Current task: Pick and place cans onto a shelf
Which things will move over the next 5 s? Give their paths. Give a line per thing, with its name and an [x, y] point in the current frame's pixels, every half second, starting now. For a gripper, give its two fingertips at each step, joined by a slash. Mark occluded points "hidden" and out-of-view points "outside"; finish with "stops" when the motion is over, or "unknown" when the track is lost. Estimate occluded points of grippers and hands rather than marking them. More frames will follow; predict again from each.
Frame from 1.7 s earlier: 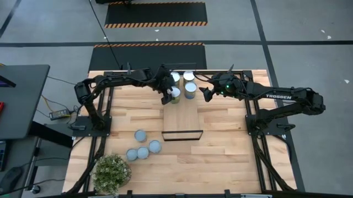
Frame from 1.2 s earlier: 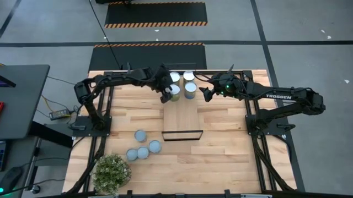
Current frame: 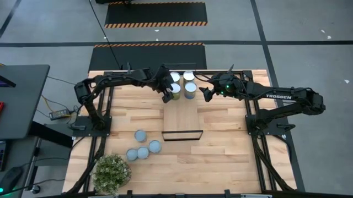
short can with greenish label: [141, 136] [141, 136] [141, 136] [141, 136] [141, 136] [141, 136] [141, 136] [141, 136] [141, 136] [151, 128] [153, 126]
robot's left gripper: [169, 88]/[174, 97] [168, 87]/[174, 97] [164, 86]/[170, 95] [156, 87]/[164, 97] [149, 98]/[155, 109] [142, 112]/[144, 125] [137, 122]/[134, 135] [139, 126]/[136, 139] [140, 126]/[138, 139] [142, 123]/[142, 136] [149, 119]/[150, 132]
robot's right gripper: [199, 88]/[207, 81] [199, 88]/[207, 81] [199, 88]/[207, 81] [199, 88]/[207, 81] [199, 88]/[207, 81] [197, 85]/[205, 78] [194, 98]/[197, 89] [193, 98]/[197, 90] [193, 93]/[197, 83] stops

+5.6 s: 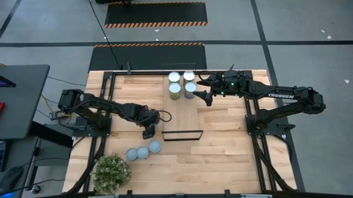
short can with greenish label: [152, 122] [153, 110] [164, 106] [172, 109] [174, 108] [174, 108] [177, 107] [181, 106] [184, 106] stops
robot's left gripper: [150, 119]/[152, 130] [151, 111]/[155, 119] [162, 104]/[168, 111] [168, 106]/[173, 114] [168, 103]/[175, 113] [167, 103]/[171, 115] [160, 98]/[168, 109] [165, 100]/[175, 107] [170, 97]/[179, 104] [166, 98]/[175, 107] [171, 98]/[181, 106]

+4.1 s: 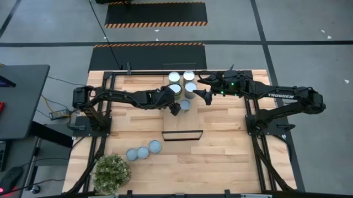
robot's left gripper: [170, 97]/[180, 104] [166, 98]/[175, 107] [171, 98]/[180, 107] [174, 97]/[183, 105] [170, 99]/[178, 108] [163, 94]/[171, 105] [162, 90]/[170, 101] [159, 90]/[167, 101] [159, 90]/[167, 101] [158, 92]/[166, 104] [151, 121]/[152, 134]
robot's right gripper: [193, 91]/[198, 81] [193, 91]/[198, 81] [193, 91]/[198, 82] [193, 91]/[198, 82] [194, 94]/[198, 85] [199, 118]/[200, 108] [186, 120]/[191, 114] [184, 118]/[190, 113] [183, 116]/[190, 111] [184, 114]/[191, 110] [194, 104]/[201, 98]

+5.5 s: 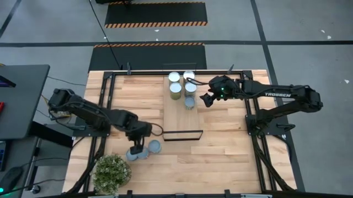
short can with pinkish label: [143, 153] [143, 153] [143, 153] [143, 152] [143, 150] [143, 133] [149, 113] [169, 107] [170, 107] stops
robot's left gripper: [140, 139]/[141, 152] [140, 142]/[138, 157] [141, 144]/[139, 159] [143, 144]/[141, 158] [143, 145]/[142, 155] [139, 125]/[140, 135] [146, 111]/[149, 120] [164, 104]/[168, 112] [164, 100]/[170, 108] [164, 101]/[168, 111] [158, 94]/[163, 104]

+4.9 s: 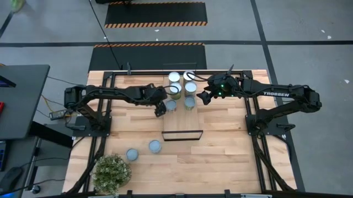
short can with silver lid: [155, 146] [155, 146] [155, 146] [155, 146] [155, 146] [155, 146] [155, 146] [155, 147] [153, 145] [150, 142] [149, 138]
robot's left gripper: [159, 95]/[164, 106] [162, 99]/[167, 110] [165, 102]/[169, 114] [163, 95]/[169, 105] [162, 97]/[167, 107] [151, 112]/[153, 124] [145, 139]/[145, 152] [149, 143]/[151, 155] [155, 139]/[159, 151] [155, 141]/[158, 151] [144, 134]/[147, 144]
robot's right gripper: [197, 95]/[204, 89] [195, 100]/[202, 93] stops

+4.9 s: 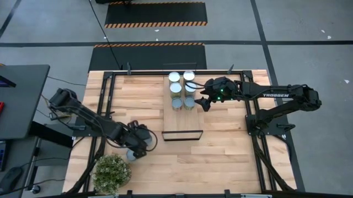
short can with silver lid: [147, 140] [160, 130] [172, 121] [183, 114] [183, 114] [184, 113] [187, 113] [189, 113] stops
robot's left gripper: [145, 135]/[147, 145] [149, 117]/[154, 125] [164, 108]/[168, 116] [180, 108]/[184, 117] [182, 107]/[186, 118] [183, 105]/[187, 118] [176, 101]/[177, 114] [184, 99]/[187, 113] [177, 103]/[179, 117] [157, 110]/[161, 120] [135, 141]/[139, 148]
robot's right gripper: [194, 101]/[200, 93] [194, 98]/[200, 90] [194, 98]/[201, 91] [195, 100]/[201, 92] [199, 100]/[205, 93] [199, 100]/[206, 93] [199, 100]/[206, 92] [200, 100]/[206, 93] [202, 103]/[209, 95] [202, 103]/[209, 95] [200, 100]/[206, 92]

